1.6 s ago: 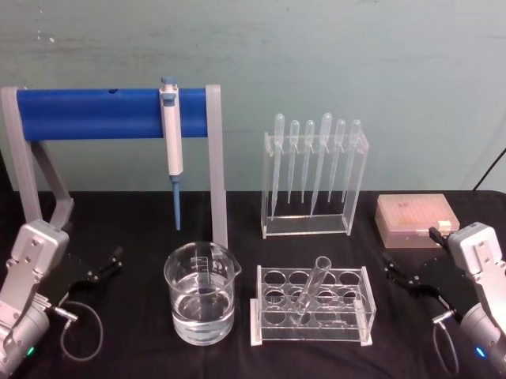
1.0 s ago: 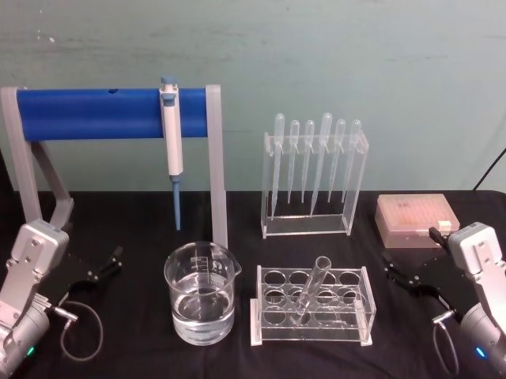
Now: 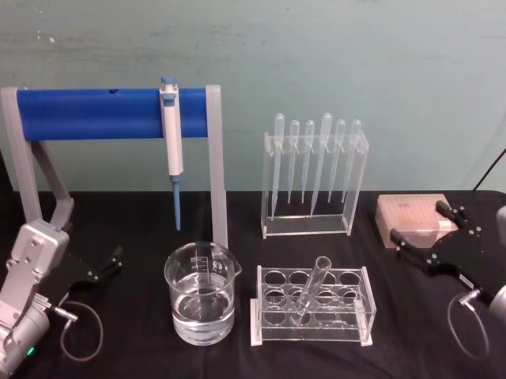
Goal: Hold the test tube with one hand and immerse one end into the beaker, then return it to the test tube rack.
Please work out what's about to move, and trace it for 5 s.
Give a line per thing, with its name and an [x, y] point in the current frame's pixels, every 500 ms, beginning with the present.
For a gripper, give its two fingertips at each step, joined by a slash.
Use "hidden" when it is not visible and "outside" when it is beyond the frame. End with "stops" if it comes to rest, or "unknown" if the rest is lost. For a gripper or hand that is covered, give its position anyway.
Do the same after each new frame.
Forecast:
glass test tube: [311, 290] [311, 290] [311, 290] [311, 290] [311, 290] [311, 290] [311, 290] [312, 290] [311, 268] [309, 246] [287, 217]
robot's right gripper: [395, 235]/[438, 207] [375, 298]/[399, 254] [336, 319]/[350, 267] [309, 308]/[321, 258] [300, 301]/[312, 251] [300, 298]/[311, 253] [303, 286]/[308, 264] [306, 281]/[309, 269] [307, 266]/[310, 254] [305, 235]/[307, 224] [279, 195]/[282, 182]

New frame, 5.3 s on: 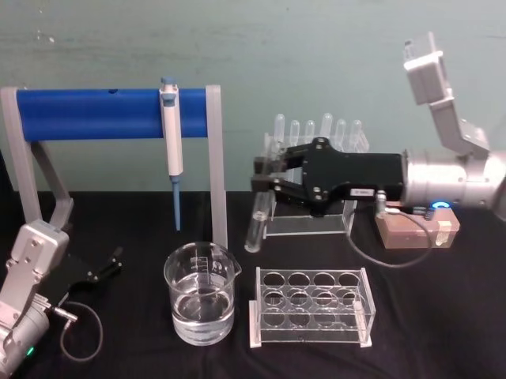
glass test tube: [265, 197] [231, 219] [208, 243] [208, 259] [207, 268] [206, 272] stops
robot's right gripper: [254, 181]/[256, 169] [209, 199]/[211, 187] [195, 233]/[197, 221] [196, 252]/[198, 241] [195, 261]/[196, 249] stops

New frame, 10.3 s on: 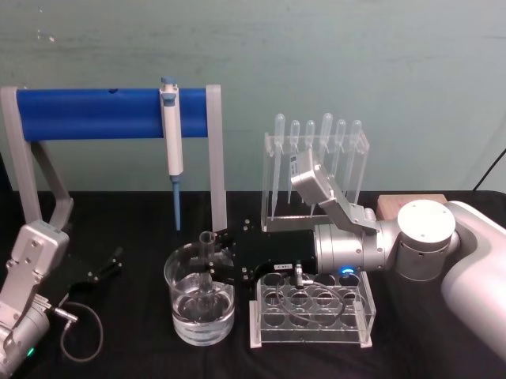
glass test tube: [206, 273] [206, 273] [206, 273] [206, 273] [206, 273] [207, 272] [207, 264] [208, 256] [212, 231] [232, 200] [260, 203]
robot's right gripper: [194, 264]/[195, 252] [194, 264]/[195, 252] [194, 264]/[195, 252] [194, 264]/[195, 252] [194, 264]/[195, 252] [194, 264]/[195, 252] [194, 264]/[195, 252] [196, 252]/[197, 239] [200, 222]/[201, 209] [215, 185]/[216, 171] [267, 187]/[268, 173]

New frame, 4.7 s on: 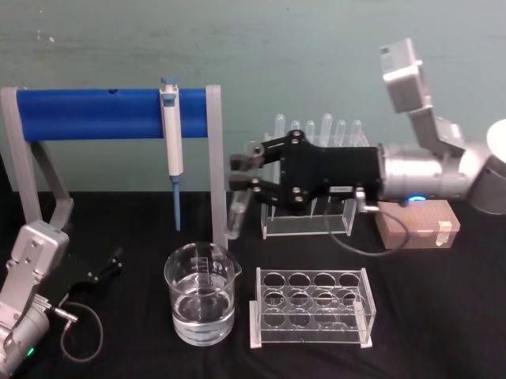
glass test tube: [243, 190] [271, 212] [300, 233] [316, 251] [322, 263] [318, 263] [314, 264] [312, 271] [310, 278] [308, 283] [308, 287]
robot's right gripper: [232, 180]/[233, 166] [284, 197]/[286, 183] [302, 221]/[304, 207] [309, 242]/[311, 228] [315, 253]/[317, 240] [312, 253]/[314, 240] [306, 252]/[308, 240] [304, 260]/[306, 248] [301, 269]/[302, 257] [299, 274]/[300, 262] [298, 274]/[300, 261]

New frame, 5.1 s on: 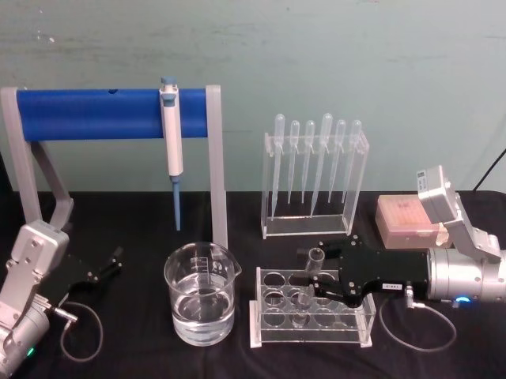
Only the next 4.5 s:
robot's right gripper: [297, 276]/[300, 259] [295, 288]/[301, 248] [289, 282]/[297, 229] [295, 230]/[314, 176] [364, 215]/[407, 188] [383, 243]/[430, 227] [377, 243]/[422, 227] stops

